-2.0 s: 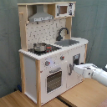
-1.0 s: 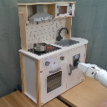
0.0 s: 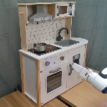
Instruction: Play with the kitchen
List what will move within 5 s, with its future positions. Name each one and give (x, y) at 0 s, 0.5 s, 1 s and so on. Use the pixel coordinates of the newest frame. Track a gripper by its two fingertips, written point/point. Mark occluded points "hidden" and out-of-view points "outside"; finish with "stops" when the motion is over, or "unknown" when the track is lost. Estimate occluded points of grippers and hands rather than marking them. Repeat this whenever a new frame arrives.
gripper: (73, 63)/(78, 66) (68, 62)/(73, 66) (64, 61)/(69, 66) (60, 60)/(64, 65) (57, 60)/(61, 66) (54, 60)/(58, 66) (51, 61)/(54, 67) (48, 61)/(50, 68) (45, 60)/(48, 67) (46, 62)/(47, 65) (46, 63)/(46, 63)

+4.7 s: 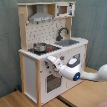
gripper: (46, 64)/(46, 64) (46, 63)/(46, 63) (46, 63)/(46, 63) (47, 63)/(47, 63) (47, 63)/(47, 63) (47, 63)/(47, 63) (47, 63)/(47, 63) (47, 63)/(47, 63) (46, 64)/(47, 64) (43, 66)/(50, 63) (43, 67)/(50, 65)

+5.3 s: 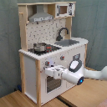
gripper: (45, 67)/(51, 66) (49, 66)/(55, 65) (52, 66)/(59, 65) (56, 65)/(63, 65) (58, 65)/(64, 67) (59, 65)/(64, 68) (60, 64)/(64, 69) (61, 64)/(65, 69) (63, 64)/(65, 70) (64, 64)/(66, 71) (66, 64)/(67, 71)

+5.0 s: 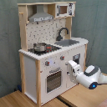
white oven door with window: (54, 82) (54, 82) (54, 82) (54, 82) (54, 82) (54, 82) (54, 82) (55, 83) (56, 84) (58, 85) (59, 86)
gripper: (66, 64)/(67, 71) (66, 63)/(66, 71) (65, 63)/(65, 71) (63, 63)/(63, 71) (60, 65)/(60, 73) (57, 64)/(58, 73) (58, 68)/(58, 68) (60, 69)/(60, 69) (61, 71)/(61, 71) (62, 72)/(62, 72) (63, 73)/(63, 73)

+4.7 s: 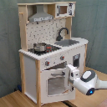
gripper: (62, 72)/(62, 72) (63, 74)/(63, 74) (63, 74)/(63, 75) (63, 70)/(62, 79) (62, 69)/(61, 78) (61, 66)/(61, 75) (61, 63)/(61, 72) (60, 60)/(62, 68) (60, 55)/(62, 63) (60, 50)/(63, 58) (61, 45)/(65, 52)

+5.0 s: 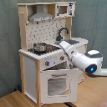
gripper: (61, 45)/(65, 52) (62, 40)/(67, 48) (64, 38)/(70, 45) (67, 37)/(74, 43) (71, 36)/(78, 43) (74, 35)/(82, 41) (75, 35)/(84, 40) (74, 40)/(84, 43) (72, 46)/(82, 48) (72, 50)/(82, 51) (70, 54)/(80, 54)

